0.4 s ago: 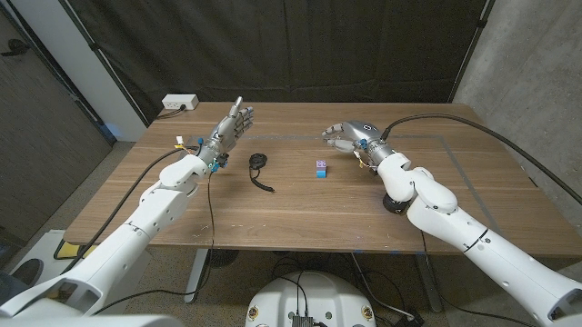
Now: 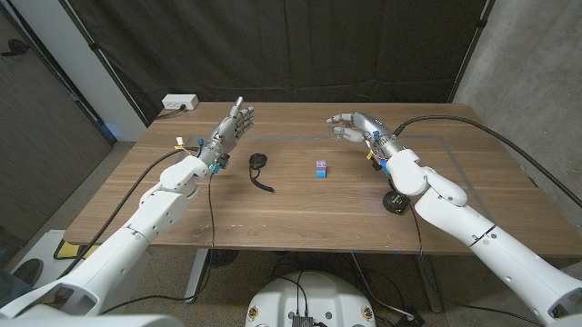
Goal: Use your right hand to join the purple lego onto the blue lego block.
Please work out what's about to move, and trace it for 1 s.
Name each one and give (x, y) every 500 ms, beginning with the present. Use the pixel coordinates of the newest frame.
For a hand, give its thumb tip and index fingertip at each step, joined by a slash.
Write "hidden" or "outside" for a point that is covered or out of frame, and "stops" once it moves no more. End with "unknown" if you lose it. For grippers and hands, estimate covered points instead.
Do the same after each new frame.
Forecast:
right robot hand: (334, 129)/(327, 121) (336, 115)/(332, 111) (345, 106)/(340, 106)

